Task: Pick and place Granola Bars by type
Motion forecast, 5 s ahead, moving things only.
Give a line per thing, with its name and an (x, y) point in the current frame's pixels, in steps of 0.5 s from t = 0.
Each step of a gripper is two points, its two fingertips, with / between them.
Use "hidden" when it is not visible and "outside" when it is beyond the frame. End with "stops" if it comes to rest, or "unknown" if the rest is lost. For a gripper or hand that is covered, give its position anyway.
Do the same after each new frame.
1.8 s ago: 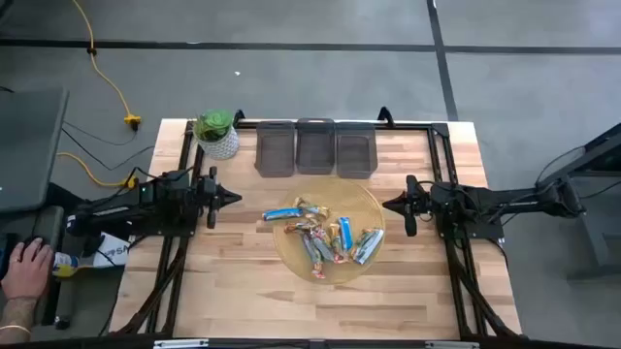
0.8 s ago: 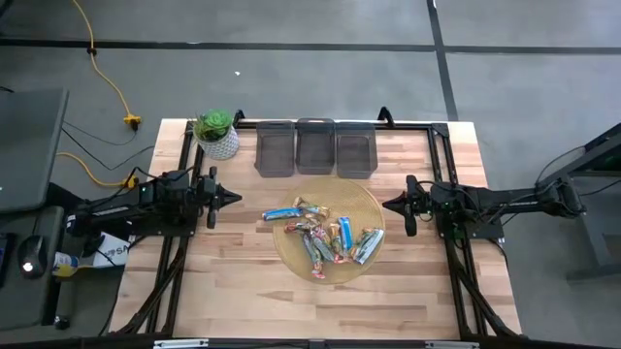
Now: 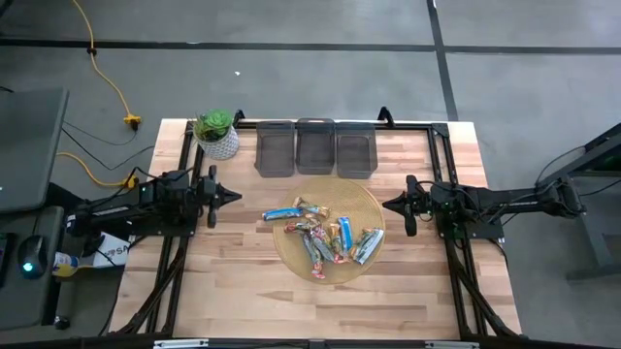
robot's left gripper: (240, 197)/(240, 197) (241, 192)/(241, 192) (240, 182)/(240, 182) stops
robot's right gripper: (381, 206)/(381, 206) (382, 203)/(382, 203) (383, 194)/(383, 194) (382, 182)/(382, 182) (388, 174)/(388, 174) (380, 181)/(381, 180) (381, 234)/(376, 223) (374, 255)/(366, 245) (371, 255)/(364, 244) (397, 249)/(394, 237) (392, 256)/(386, 245)

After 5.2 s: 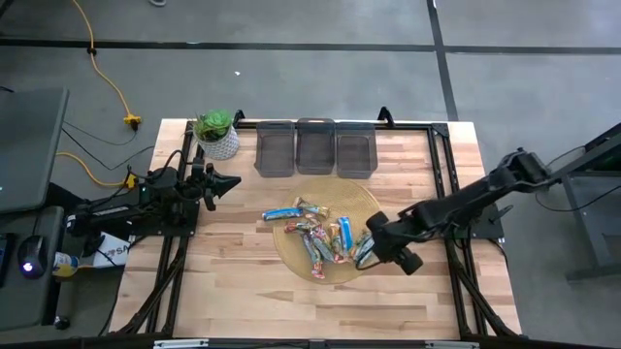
blue and silver granola bar: (369, 246) (369, 246) (369, 246) (369, 246) (367, 246) (358, 245) (342, 238) (316, 197) (308, 154) (328, 126) (349, 119)
robot's right gripper: (385, 258)/(377, 248) (372, 252)/(364, 243) (372, 254)/(365, 244) (371, 253)/(366, 246) (368, 250)/(367, 247) (357, 245)/(356, 243) (326, 234)/(325, 233) (315, 198)/(314, 197) (306, 153)/(305, 152) (327, 126)/(327, 125) (358, 114)/(359, 113)

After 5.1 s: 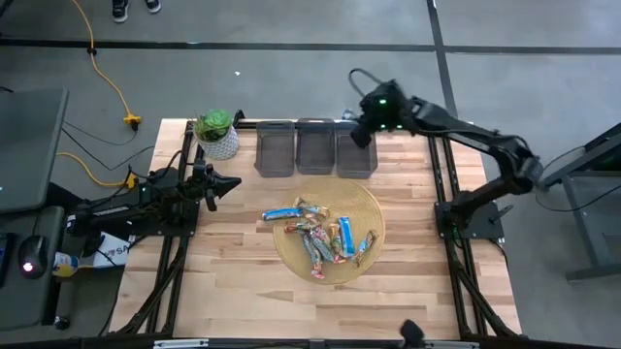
blue and silver granola bar: (353, 117) (355, 138) (359, 155) (361, 165) stops
robot's right gripper: (355, 122)/(356, 121) (353, 152)/(354, 151) (359, 158)/(360, 157) (357, 160)/(359, 156) (333, 145)/(335, 137) (310, 165)/(310, 154) (290, 173)/(290, 161) (278, 198)/(276, 187) (281, 215)/(279, 205) (287, 219)/(285, 210) (288, 220)/(287, 211)

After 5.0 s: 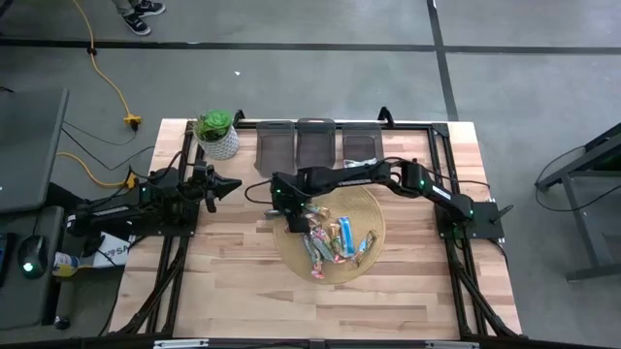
blue granola bar: (283, 212) (281, 207) (279, 203) (273, 193) (285, 164) (311, 128) (360, 120) (366, 145) (363, 152) stops
robot's right gripper: (288, 220)/(287, 211) (288, 216)/(288, 211) (285, 211)/(285, 207) (276, 196)/(276, 192) (276, 175)/(276, 171) (309, 133)/(311, 129) (375, 120)/(377, 117) (366, 156)/(367, 153) (366, 152)/(366, 149) (363, 154)/(363, 149) (356, 146)/(358, 137)

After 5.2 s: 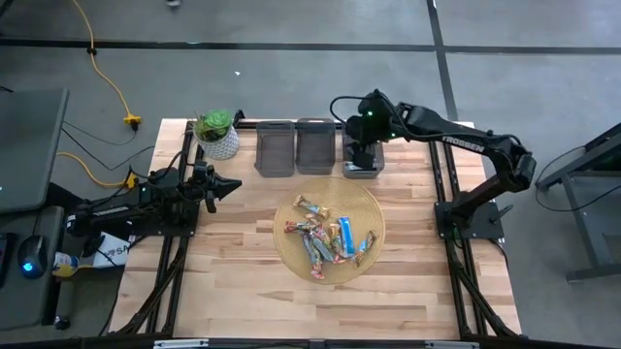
pink and silver granola bar: (325, 245) (325, 245) (325, 245) (325, 245) (325, 245) (324, 244) (323, 244) (317, 243) (306, 219) (291, 175) (299, 149)
red and silver granola bar: (314, 257) (314, 257) (314, 257) (314, 257) (314, 257) (314, 257) (312, 258) (305, 263) (300, 266) stops
robot's right gripper: (344, 148)/(345, 138) (333, 197)/(333, 189) (334, 242)/(335, 232) (326, 243)/(329, 233) (322, 250)/(325, 239) (320, 252)/(324, 242) (321, 250)/(322, 246) (316, 249)/(316, 248) (304, 226)/(304, 225) (291, 179)/(291, 177) (293, 153)/(293, 151)

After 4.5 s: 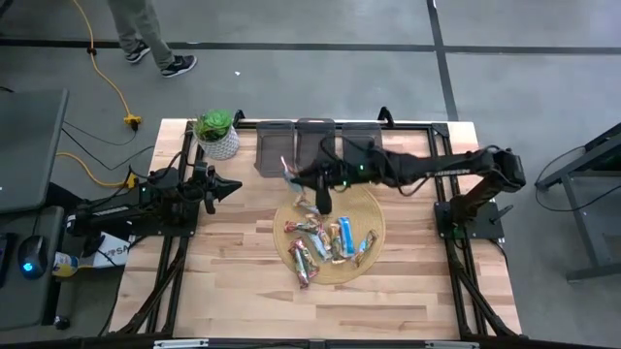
pink and silver granola bar: (291, 175) (299, 149) (309, 127) (314, 116) (311, 128) (315, 149) (316, 156) (316, 159) hidden (316, 159) (316, 159)
robot's right gripper: (291, 179)/(291, 177) (293, 153)/(293, 151) (309, 126)/(310, 124) (310, 116)/(311, 113) (309, 130)/(310, 127) (313, 151)/(313, 149) (314, 153)/(314, 148) (301, 164)/(301, 154) (287, 211)/(284, 200) (274, 212)/(273, 200) (278, 222)/(279, 210)

